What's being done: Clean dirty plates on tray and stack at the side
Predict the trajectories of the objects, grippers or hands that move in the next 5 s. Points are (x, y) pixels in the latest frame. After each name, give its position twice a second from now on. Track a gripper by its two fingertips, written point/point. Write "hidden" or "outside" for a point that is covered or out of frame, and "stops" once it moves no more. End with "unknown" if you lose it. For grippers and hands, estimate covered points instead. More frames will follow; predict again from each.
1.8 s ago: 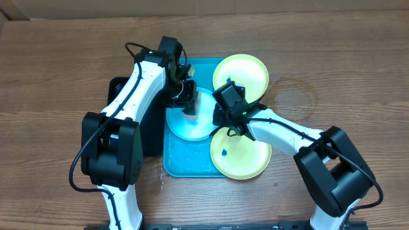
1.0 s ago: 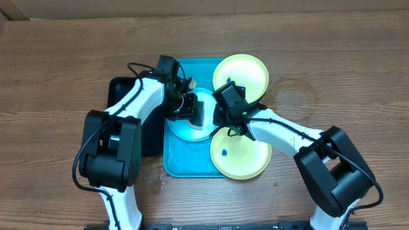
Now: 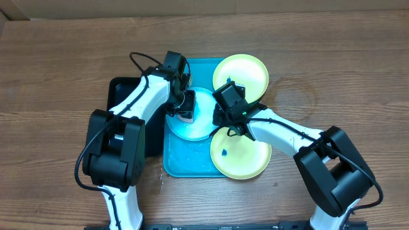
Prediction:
dark green sponge: (186, 110) (198, 104) (185, 110) (189, 117) (192, 113) (182, 116) (190, 120) (179, 113) (160, 103) (155, 108) (149, 112)
robot's left gripper: (188, 111)/(188, 111) (201, 108)/(202, 108) (184, 111)/(185, 111) (188, 118)/(188, 118) (197, 110)/(197, 110) (181, 115)/(181, 115) (189, 120)/(189, 120) (199, 105)/(199, 105) (162, 104)/(162, 104) (144, 118)/(145, 118) (145, 123)/(145, 123)

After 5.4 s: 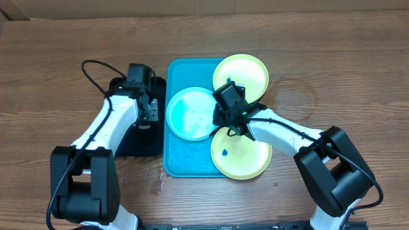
dark green sponge: (144, 116) (139, 115) stops
light blue plate: (192, 114) (192, 114) (192, 114) (192, 114) (192, 114) (192, 112) (193, 107) (186, 101) (174, 93) (163, 86) (154, 82)
robot's left gripper: (141, 115)/(141, 115) (134, 114)/(134, 114) (136, 114)/(137, 114) (130, 116)/(145, 113) (119, 98)/(149, 92) stops
robot's right gripper: (224, 115)/(224, 115) (224, 115)/(224, 115) (224, 115)/(224, 115) (222, 115)/(224, 115) (221, 115)/(224, 115) (222, 115)/(222, 115) (225, 112)/(225, 112) (218, 101)/(218, 101) (203, 97)/(203, 97) (195, 85)/(195, 85) (186, 79)/(186, 79)

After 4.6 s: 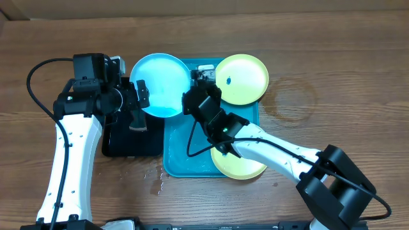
light blue plate: (160, 85) (152, 81) (147, 83) (132, 70) (127, 65) (124, 63) (123, 63) (124, 67) (125, 70) (129, 74) (149, 74)
robot's left gripper: (116, 99)/(147, 92) (116, 98)/(147, 92) (68, 110)/(95, 89) (52, 114)/(78, 90) stops
robot's right gripper: (194, 83)/(194, 83) (185, 78)/(185, 78) (183, 81)/(183, 81) (170, 63)/(170, 63) (162, 56)/(162, 56) (158, 61)/(158, 61) (161, 61)/(161, 61) (161, 61)/(161, 61) (161, 62)/(161, 62) (165, 74)/(165, 74) (181, 78)/(181, 78)

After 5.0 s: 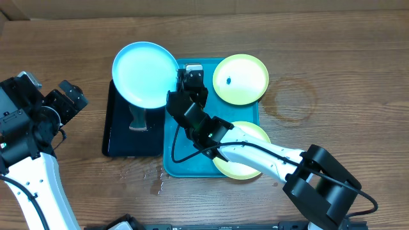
light blue plate: (146, 75) (191, 59) (236, 68) (282, 85) (300, 97) (295, 100) stops
robot's right gripper: (181, 77)/(181, 77) (221, 69)/(221, 69) (305, 79)/(305, 79) (333, 102)/(333, 102) (325, 116)/(325, 116) (314, 120)/(314, 121) (307, 120)/(312, 125) (298, 120)/(307, 128) (292, 121)/(304, 128) (272, 135)/(287, 141) (263, 148)/(276, 150)

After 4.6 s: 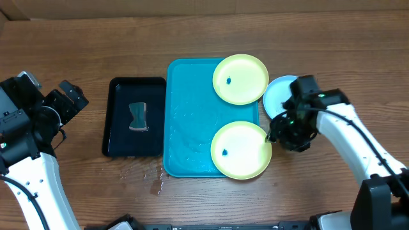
yellow plate with blue stain: (241, 150) (241, 150) (241, 150) (241, 150) (241, 150) (236, 142) (216, 125) (215, 126) (217, 128) stops
robot's right gripper: (267, 142)/(282, 147) (262, 150)/(273, 152) (266, 148)/(272, 149) (267, 148)/(273, 148) (269, 149)/(272, 149) (265, 145)/(265, 145) (245, 132)/(245, 132) (243, 134)/(244, 134) (245, 137)/(247, 138) (241, 134)/(251, 138) (241, 134)/(250, 136)

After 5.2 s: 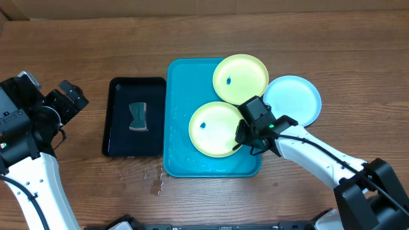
robot's left gripper: (54, 114)/(79, 90) (58, 114)/(82, 89) (96, 112)/(118, 99) (116, 117)/(128, 111) (135, 114)/(143, 112) (134, 117)/(142, 115) (133, 116)/(141, 114) (134, 115)/(140, 114) (136, 117)/(142, 115) (139, 118)/(140, 118) (135, 104)/(135, 104)

